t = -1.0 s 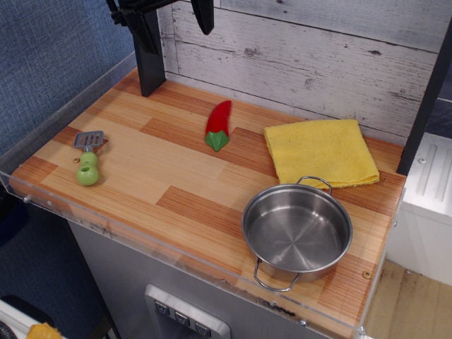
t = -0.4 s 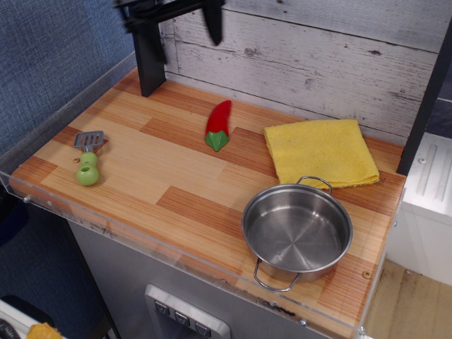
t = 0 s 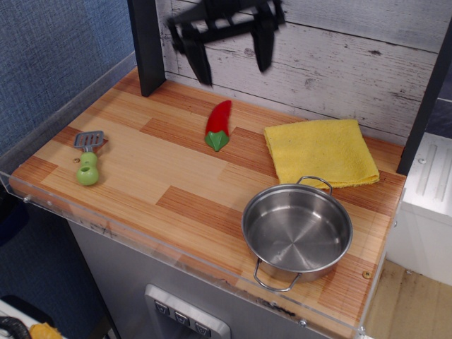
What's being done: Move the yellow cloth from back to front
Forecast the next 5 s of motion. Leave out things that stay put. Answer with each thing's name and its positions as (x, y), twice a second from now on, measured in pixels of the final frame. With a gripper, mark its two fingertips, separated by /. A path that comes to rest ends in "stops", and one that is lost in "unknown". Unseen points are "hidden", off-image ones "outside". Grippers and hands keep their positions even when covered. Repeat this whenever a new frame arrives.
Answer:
yellow cloth: (320, 153) (320, 153) (320, 153) (320, 153) (320, 153) (320, 153) (301, 162) (275, 160) (255, 157) (204, 165) (153, 191)
black robot gripper: (208, 85)/(263, 71) (247, 130)/(303, 124) (266, 153)/(321, 149) (280, 170)/(332, 166) (283, 174)/(335, 171) (283, 174)/(334, 172) (261, 183)/(313, 182) (237, 179)/(287, 178) (218, 176)/(266, 174) (165, 185)/(215, 181) (110, 216)/(165, 212)

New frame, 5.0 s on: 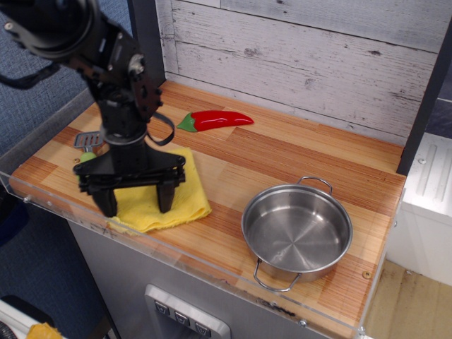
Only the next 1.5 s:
yellow cloth: (153, 191) (153, 195) (161, 197) (161, 197)
black robot gripper: (110, 216)/(165, 212) (109, 209)/(166, 207) (123, 172)/(182, 161) (138, 118)/(198, 102)

